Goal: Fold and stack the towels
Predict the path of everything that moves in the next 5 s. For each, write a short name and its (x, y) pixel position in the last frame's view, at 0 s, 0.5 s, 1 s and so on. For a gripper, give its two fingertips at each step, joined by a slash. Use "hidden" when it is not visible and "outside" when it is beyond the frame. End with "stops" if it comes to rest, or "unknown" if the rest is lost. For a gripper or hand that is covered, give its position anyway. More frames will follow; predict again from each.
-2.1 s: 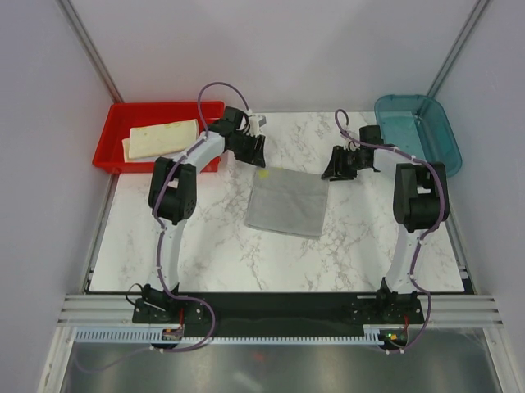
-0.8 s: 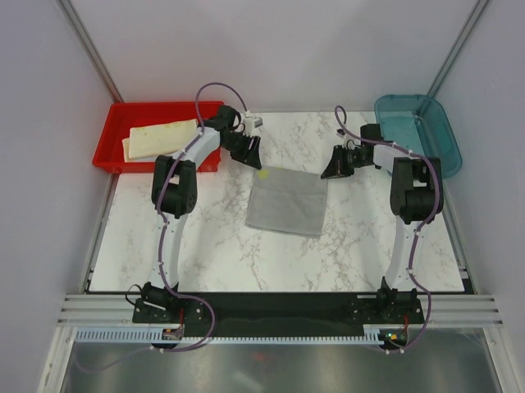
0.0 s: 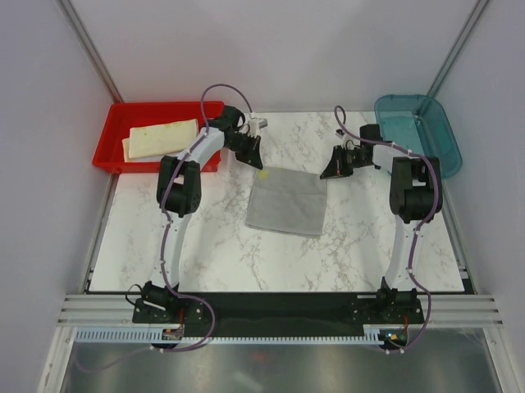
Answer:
grey and yellow towel: (288, 201) (288, 201) (287, 206) (289, 204) (290, 201) (289, 209) (289, 214) stops
robot's left gripper: (262, 168)/(262, 168) (260, 164)/(260, 164) (254, 180)/(254, 180) (257, 171)/(257, 171) (258, 169)/(258, 169) (253, 188)/(253, 188) (250, 204)/(250, 204) (246, 212)/(251, 214) (256, 203)/(263, 206) (259, 209)/(266, 210) (268, 188)/(277, 190)
robot's right gripper: (322, 177)/(322, 177) (325, 172)/(325, 172) (325, 185)/(325, 185) (325, 177)/(325, 177) (328, 174)/(328, 174) (324, 196)/(324, 196) (324, 215)/(324, 215) (325, 230)/(330, 231) (325, 213)/(330, 215) (324, 227)/(328, 229) (323, 209)/(325, 210)

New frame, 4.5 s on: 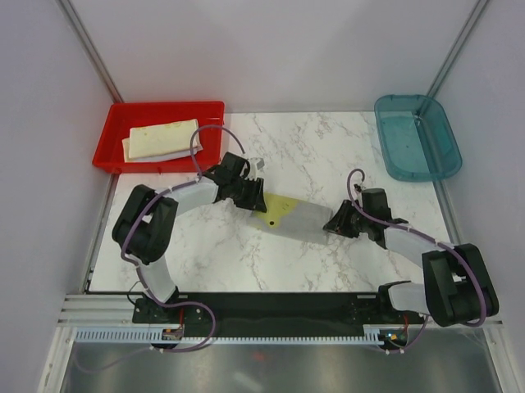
robot's left gripper: (259, 209)/(266, 210) (268, 188)/(277, 190) (268, 190)/(277, 192) (256, 232)/(266, 234) (251, 215)/(262, 216) (253, 206)/(263, 207) (258, 199)/(258, 199) (248, 194)/(258, 195) (252, 222)/(259, 222) (266, 215)/(274, 217) (261, 225)/(270, 226)
robot's right gripper: (324, 227)/(328, 229) (323, 209)/(325, 210) (322, 200)/(324, 200) (319, 231)/(320, 232) (324, 238)/(325, 239) (329, 234)/(331, 235) (329, 234)/(331, 235) (329, 233)/(331, 233) (324, 227)/(327, 228) stops

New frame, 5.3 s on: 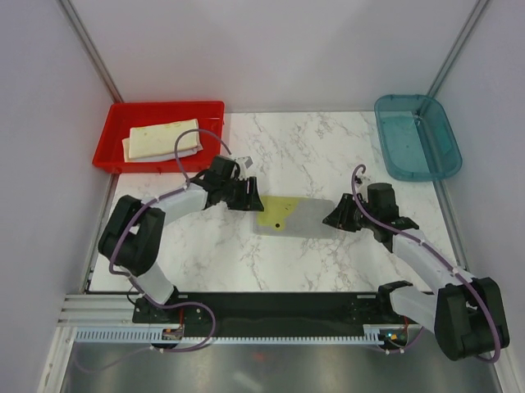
grey and yellow towel: (294, 217) (294, 217) (294, 201) (261, 162) (218, 143) (180, 128) (173, 129) (165, 131) (162, 132) stops
robot's left gripper: (251, 209)/(263, 209) (259, 211)/(271, 211) (271, 198)/(271, 198) (245, 150)/(245, 150) (189, 126)/(189, 126) (153, 122)/(153, 122) (141, 134)/(141, 134) (137, 137)/(137, 137) (131, 136)/(148, 130) (180, 118)/(198, 118) (182, 130)/(198, 134)
robot's right gripper: (323, 221)/(327, 222) (325, 213)/(329, 214) stops

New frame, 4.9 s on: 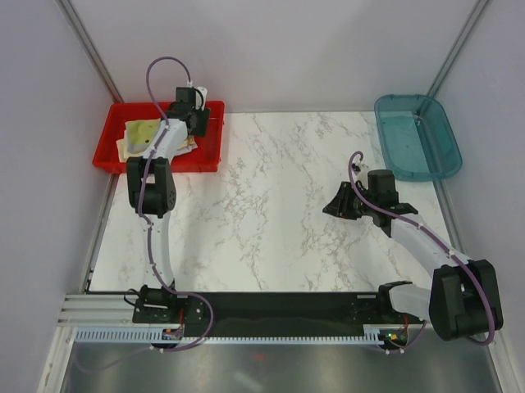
robot's left gripper: (184, 128)/(201, 132) (184, 130)/(196, 134) (190, 133)/(190, 133) (184, 123)/(184, 123) (187, 132)/(191, 133) (180, 117)/(195, 121) (182, 133)/(186, 133) (181, 133)/(192, 134) (226, 139)/(249, 145) (241, 196)/(258, 207) (241, 188)/(257, 200)
robot's right gripper: (324, 210)/(329, 210) (324, 208)/(329, 209) (324, 208)/(330, 209) (324, 208)/(330, 209) (325, 208)/(330, 209) (324, 207)/(330, 208) (324, 206)/(330, 207) (324, 205)/(330, 206) (326, 185)/(346, 191) (331, 183)/(351, 185) (334, 185)/(355, 186)

